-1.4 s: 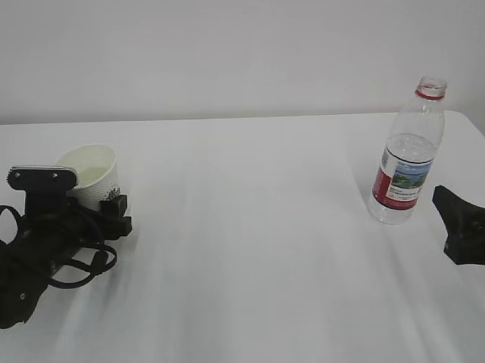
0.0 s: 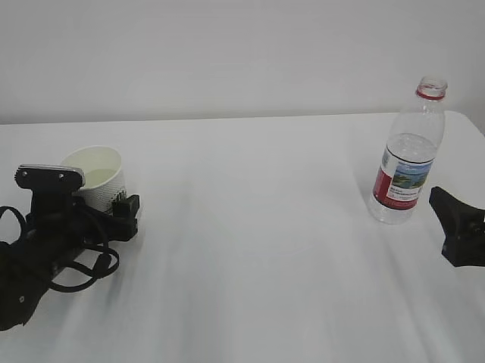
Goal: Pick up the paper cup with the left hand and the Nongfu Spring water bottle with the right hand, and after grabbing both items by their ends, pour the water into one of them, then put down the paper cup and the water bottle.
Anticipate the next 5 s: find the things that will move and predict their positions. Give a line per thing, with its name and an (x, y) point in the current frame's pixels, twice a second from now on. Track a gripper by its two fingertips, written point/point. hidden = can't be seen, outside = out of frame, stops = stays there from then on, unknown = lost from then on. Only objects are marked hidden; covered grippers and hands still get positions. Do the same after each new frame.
robot's left gripper: (93, 199)/(136, 202) (97, 199)/(140, 203) (93, 214)/(136, 219) (79, 220)/(125, 227) (64, 220)/(110, 228) (30, 165)/(78, 170) outside/(41, 133) outside/(43, 103) outside/(40, 88) outside outside
robot's right gripper: (436, 198)/outside (436, 198)/outside (436, 198)/outside (436, 198)/outside (436, 197)/(483, 188) (434, 194)/(482, 185) (423, 184)/(470, 176) (410, 177)/(456, 166) (452, 138)/outside outside outside

